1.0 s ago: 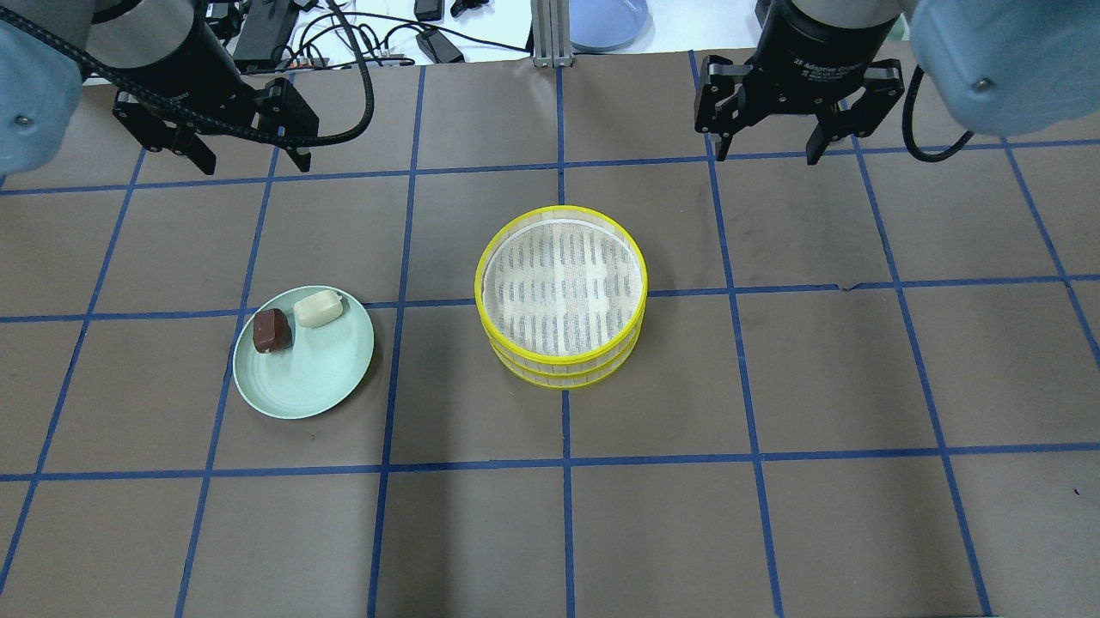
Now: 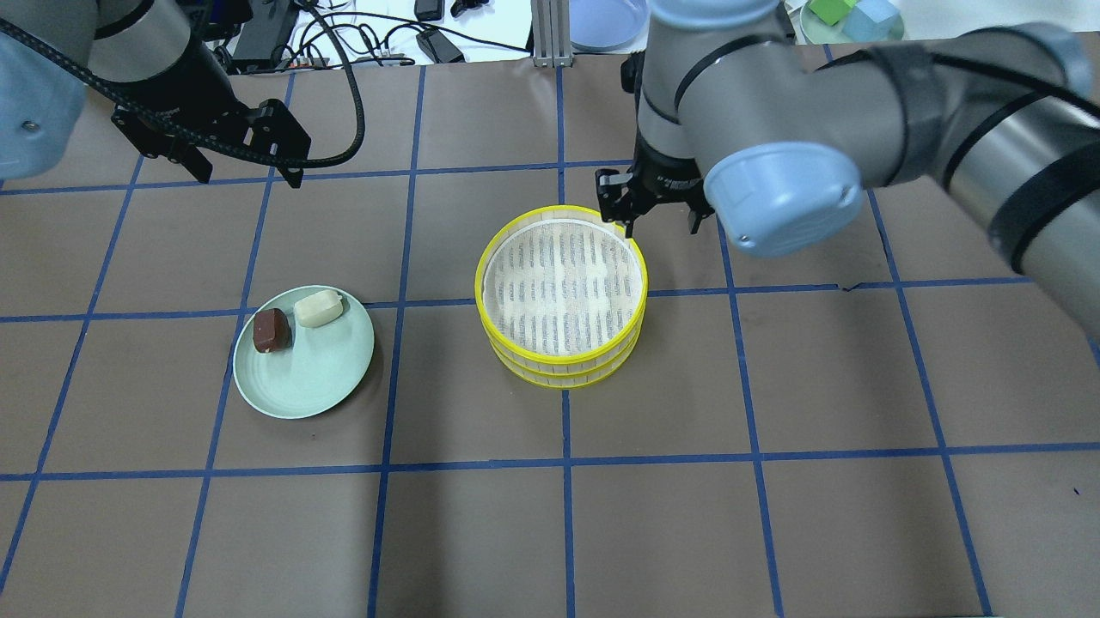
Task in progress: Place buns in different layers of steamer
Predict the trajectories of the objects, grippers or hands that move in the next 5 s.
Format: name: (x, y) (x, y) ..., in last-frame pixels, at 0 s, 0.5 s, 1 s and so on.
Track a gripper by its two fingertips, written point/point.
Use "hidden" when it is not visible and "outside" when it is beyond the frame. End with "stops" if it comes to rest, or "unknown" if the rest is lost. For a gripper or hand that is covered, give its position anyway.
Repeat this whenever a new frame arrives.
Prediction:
yellow-rimmed steamer tier: (560, 290) (560, 290) (563, 282) (587, 267) (688, 233) (748, 236) (758, 247) (768, 258) (770, 262) (770, 262) (754, 263)
white bun: (318, 309) (318, 309) (318, 309) (318, 309) (318, 309) (331, 302) (382, 274) (432, 246) (481, 256) (528, 278) (562, 312)
robot's left gripper: (214, 179)/(297, 183) (224, 204)/(290, 226) (250, 237)/(293, 269) (288, 271)/(317, 306) (306, 301)/(322, 322) (308, 303)/(311, 307) (317, 250)/(321, 252) (412, 230)/(415, 230) (523, 250)/(526, 249) (538, 272)/(557, 267) (506, 262)/(568, 246)
robot's right gripper: (632, 231)/(691, 227) (618, 279)/(659, 275) (629, 281)/(646, 279) (663, 247)/(671, 246) (777, 208)/(786, 207) (855, 207)/(865, 206) (865, 213)/(876, 211) (869, 223)/(879, 221) (870, 225)/(880, 222) (869, 226)/(879, 224) (852, 228)/(862, 227)

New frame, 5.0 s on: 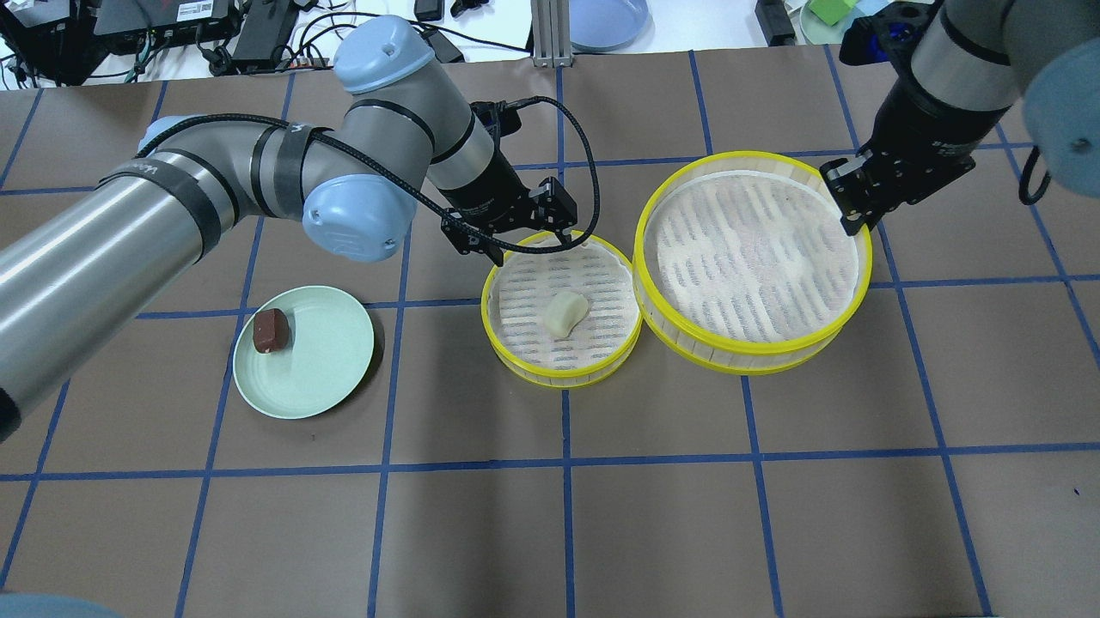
yellow-rimmed steamer tier: (753, 263) (642, 261) (583, 279) (563, 290) stops
brown bun: (270, 331) (270, 331) (270, 331) (270, 331) (270, 331) (280, 328) (285, 286) (361, 231) (490, 228) (551, 263) (588, 286)
robot's left gripper: (502, 261)/(564, 244) (370, 236)/(435, 230) (262, 257)/(328, 248) (235, 311)/(296, 302) (252, 332)/(308, 323) (272, 336)/(302, 330) (283, 295)/(294, 292) (350, 228)/(356, 225) (490, 231)/(496, 226) (547, 264)/(557, 256) (527, 272)/(573, 236)
robot's right gripper: (849, 228)/(858, 227) (736, 234)/(744, 233) (659, 260)/(666, 259) (642, 278)/(650, 278) (632, 281)/(651, 279) (627, 220)/(703, 214) (682, 163)/(781, 160) (702, 191)/(804, 189) (708, 191)/(809, 190) (710, 194)/(810, 190) (736, 176)/(835, 172)

